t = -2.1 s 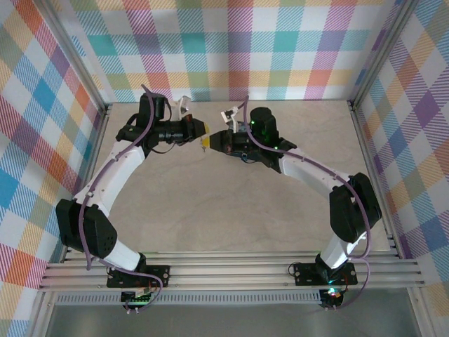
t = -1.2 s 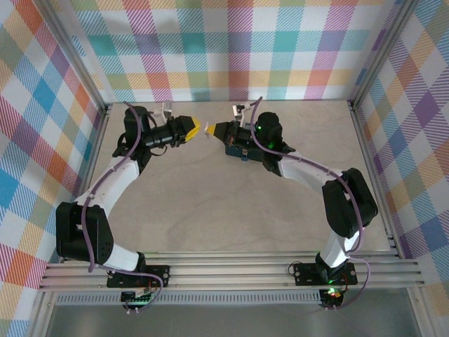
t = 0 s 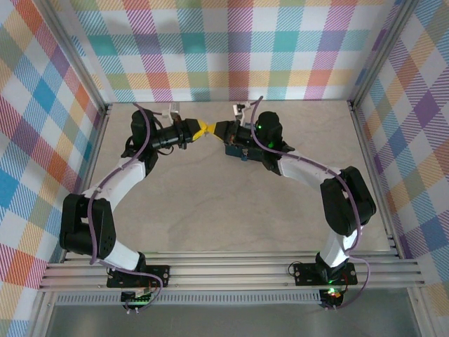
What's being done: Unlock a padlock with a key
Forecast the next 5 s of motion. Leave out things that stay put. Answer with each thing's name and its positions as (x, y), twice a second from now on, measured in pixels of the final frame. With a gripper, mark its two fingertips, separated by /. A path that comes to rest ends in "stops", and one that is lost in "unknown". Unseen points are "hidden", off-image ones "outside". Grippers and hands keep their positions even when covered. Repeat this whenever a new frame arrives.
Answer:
small silver keys on a ring: (206, 132) (210, 132) (217, 135) (220, 136) (225, 137) (234, 137) (240, 140) (244, 144) stops
robot's left gripper: (206, 124)/(207, 124) (209, 127)/(209, 127) (218, 126)/(218, 126) (221, 131)/(221, 131) (222, 130)/(222, 130) (225, 133)/(227, 132) (224, 141)/(229, 139) (240, 145)/(243, 144) (241, 140)/(243, 139) stops
robot's right gripper: (209, 126)/(209, 126) (215, 123)/(218, 127) (218, 119)/(221, 122) (218, 124)/(220, 125) (222, 125)/(222, 125) (230, 128)/(230, 129) (245, 135)/(245, 135) (247, 139)/(247, 139) (246, 135)/(246, 135) stops

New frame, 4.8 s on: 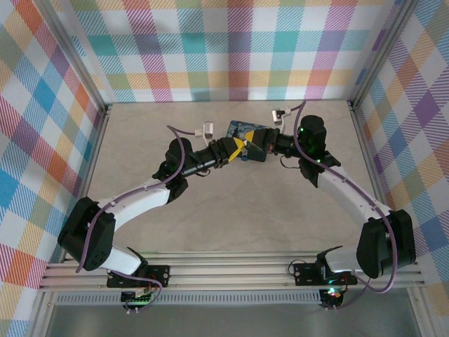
robot's left gripper: (240, 144)/(242, 141) (241, 141)/(242, 138) (242, 143)/(243, 141) (243, 143)/(244, 141) (243, 142)/(243, 142) (239, 147)/(241, 145) (231, 146)/(233, 144) (234, 148)/(236, 146) (236, 147)/(237, 145) stops
robot's right gripper: (248, 133)/(248, 133) (248, 134)/(248, 134) (249, 133)/(249, 133) (246, 134)/(246, 134) (246, 133)/(247, 133) (245, 136)/(245, 136) (243, 137)/(244, 137) (242, 139)/(242, 139) stops

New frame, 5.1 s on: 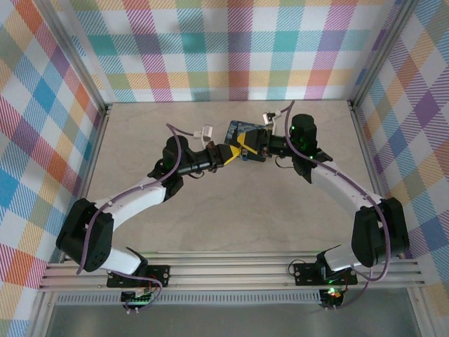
small silver keys on a ring: (240, 150) (229, 163) (218, 177) (216, 179) (216, 179) (219, 179) (225, 180) (231, 181) (236, 181) (239, 179) (241, 177)
small blue padlock: (244, 155) hidden hidden hidden hidden hidden hidden (248, 163) (246, 166) stops
blue Starry Night tin box: (248, 141) (248, 141) (248, 140) (248, 139) (248, 138) (248, 140) (248, 145) (248, 151) (247, 154) stops
robot's left gripper: (237, 148)/(237, 148) (216, 164)/(216, 164) (212, 177)/(212, 177) (214, 176)/(214, 176) (214, 176)/(214, 176) (214, 176)/(215, 176) (223, 179)/(223, 179) (228, 181)/(229, 181) (235, 180)/(235, 180) (237, 177)/(237, 177) (239, 176)/(239, 176)
robot's right gripper: (239, 137)/(242, 139) (226, 149)/(237, 151) (238, 157)/(250, 158) (239, 154)/(250, 155) (242, 152)/(250, 153) (245, 152)/(250, 152) (247, 164)/(252, 164) (248, 169)/(252, 170) (246, 164)/(250, 166) stops

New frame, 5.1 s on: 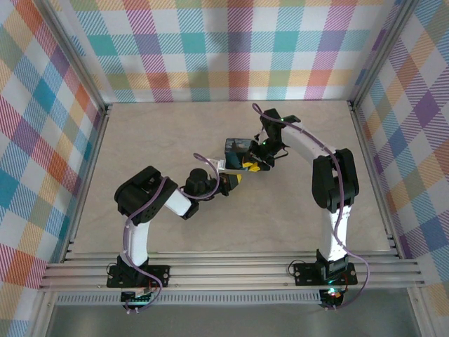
small blue padlock: (247, 166) (246, 166) (246, 166) (246, 166) (246, 166) (248, 166) (249, 169) (249, 172) (247, 176) stops
robot's left gripper: (239, 174)/(240, 174) (241, 173)/(241, 173) (241, 173)/(241, 173) (239, 171)/(239, 171) (240, 170)/(240, 170) (243, 171)/(244, 171) (246, 174)/(246, 174) (246, 181)/(246, 181) (245, 181)/(245, 181) stops
robot's right gripper: (246, 165)/(250, 167) (245, 165)/(249, 167) (245, 165)/(248, 167) (244, 164)/(248, 166) (245, 166)/(248, 168) (246, 166)/(249, 168) (248, 169)/(251, 171) (246, 173)/(252, 176) (243, 176)/(251, 181) (246, 169)/(255, 175) (244, 172)/(254, 176)

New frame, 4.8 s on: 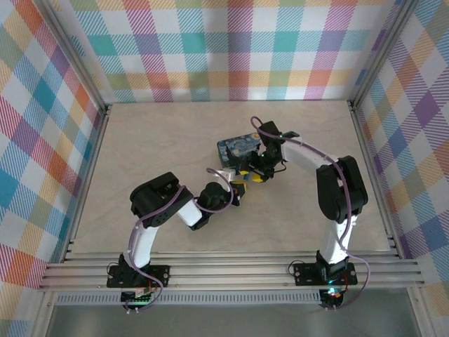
small silver keys on a ring: (246, 183) (246, 184) (246, 185) (247, 184) (247, 183) (248, 183) (248, 183) (248, 182) (248, 180) (249, 177) (253, 176)
small blue padlock: (246, 176) (246, 177) (246, 177) (247, 176) (248, 176) (249, 175) (249, 175) (250, 174) (251, 173) (251, 171) (256, 169)
robot's left gripper: (243, 182)/(244, 182) (243, 183)/(243, 183) (243, 183)/(243, 183) (245, 183)/(245, 183) (246, 182)/(246, 182) (246, 183)/(246, 183) (243, 181)/(245, 182) (237, 177)/(241, 178) (228, 180)/(232, 180) (223, 183)/(226, 183) (220, 184)/(224, 184)
robot's right gripper: (244, 171)/(254, 176) (244, 173)/(253, 177) (244, 173)/(253, 177) (246, 173)/(252, 175) (247, 172)/(253, 175) (250, 174)/(251, 174) (249, 175)/(250, 176) (249, 173)/(251, 173) (253, 175)/(254, 175) (253, 168)/(254, 169) (258, 168)/(259, 168)

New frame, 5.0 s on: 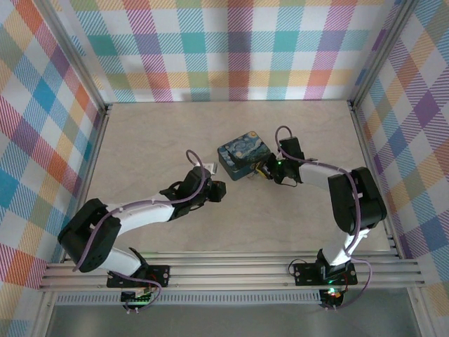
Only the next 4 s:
small silver keys on a ring: (253, 176) (259, 169) (258, 169) (229, 196) (220, 217) (217, 219) stops
small blue padlock: (256, 169) (261, 162) (259, 161) (231, 187) (218, 208) (213, 209) stops
robot's left gripper: (219, 183)/(223, 184) (201, 180)/(210, 181) (162, 176)/(189, 176) (150, 194)/(177, 188) (147, 208)/(173, 200) (140, 194)/(168, 192) (142, 169)/(169, 175) (129, 176)/(155, 174) (137, 168)/(162, 166)
robot's right gripper: (260, 167)/(260, 168) (264, 162)/(265, 163) (268, 158)/(269, 159) (227, 187)/(228, 188) (217, 205)/(222, 205) (222, 184)/(239, 183) (287, 161)/(313, 162) (303, 167)/(328, 168) (298, 163)/(322, 164)

